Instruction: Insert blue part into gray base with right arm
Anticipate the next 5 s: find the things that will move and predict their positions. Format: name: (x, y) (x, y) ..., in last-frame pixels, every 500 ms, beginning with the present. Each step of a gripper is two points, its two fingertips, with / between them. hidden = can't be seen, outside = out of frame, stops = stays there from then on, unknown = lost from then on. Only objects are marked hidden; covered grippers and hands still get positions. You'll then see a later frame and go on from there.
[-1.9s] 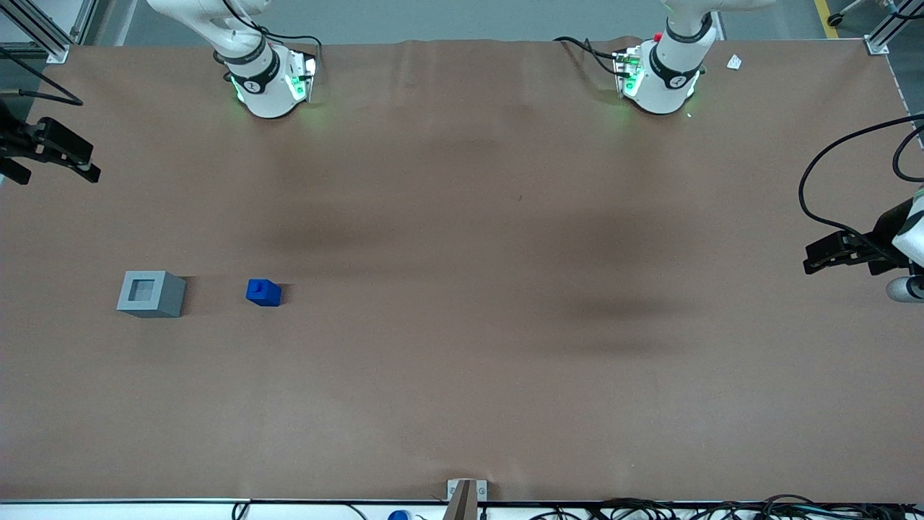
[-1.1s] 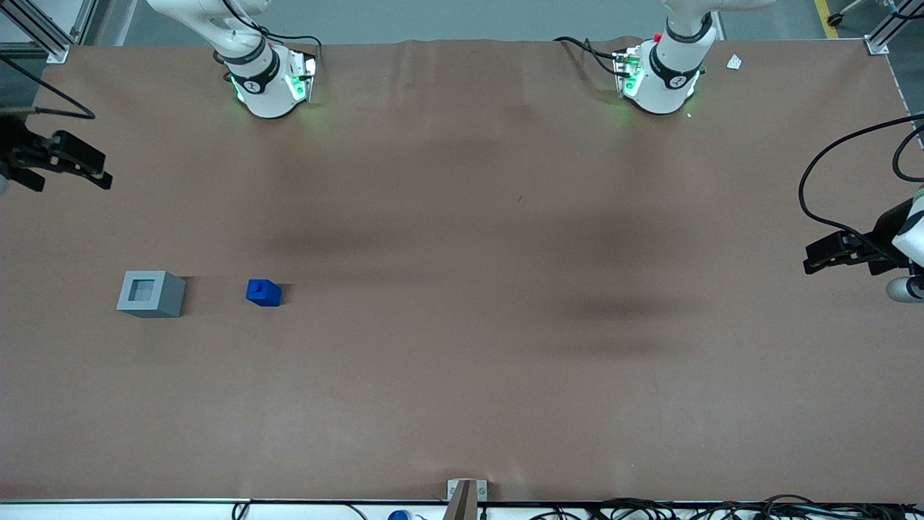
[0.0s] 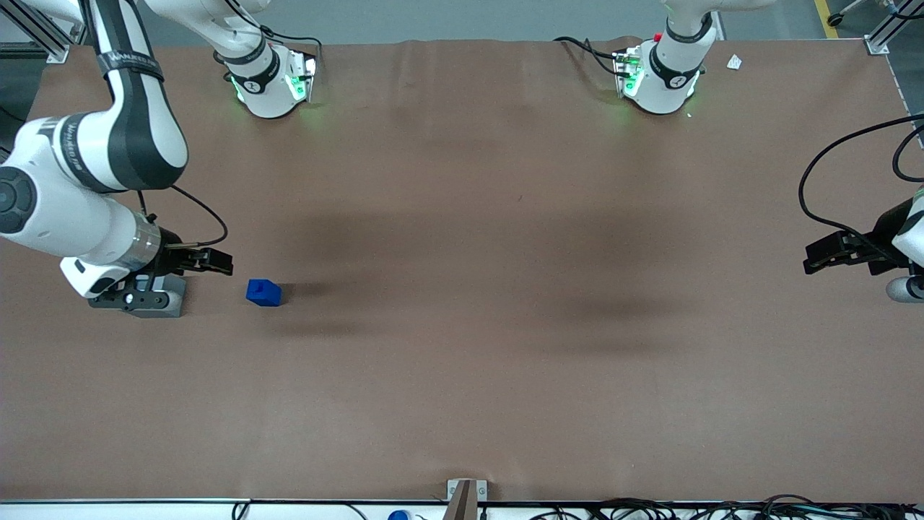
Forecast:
blue part: (263, 292) (263, 292) (263, 292) (263, 292) (263, 292) (258, 294) (229, 296) (173, 295) (154, 292) (136, 288) (125, 286)
gripper: (184, 269)/(228, 269) (203, 273)/(244, 274) (226, 285)/(265, 285) (236, 293)/(273, 293) (241, 293)/(274, 294) (247, 293)/(268, 294) (208, 298)/(230, 300) (145, 295)/(168, 298) (101, 289)/(125, 290) stops

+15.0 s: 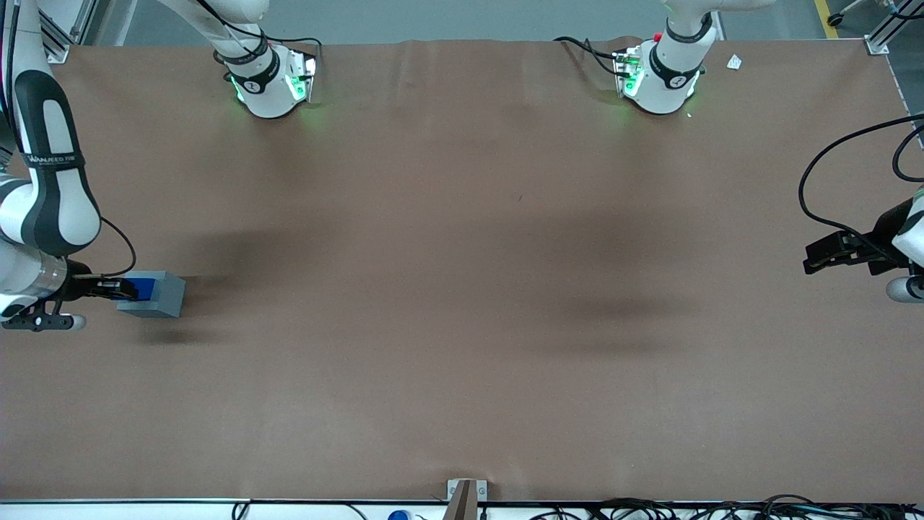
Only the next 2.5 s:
gripper: (114, 295)/(135, 295) (113, 299)/(134, 299) (110, 297)/(138, 297) (88, 297)/(129, 296) (60, 287)/(109, 284) (71, 257)/(123, 255)

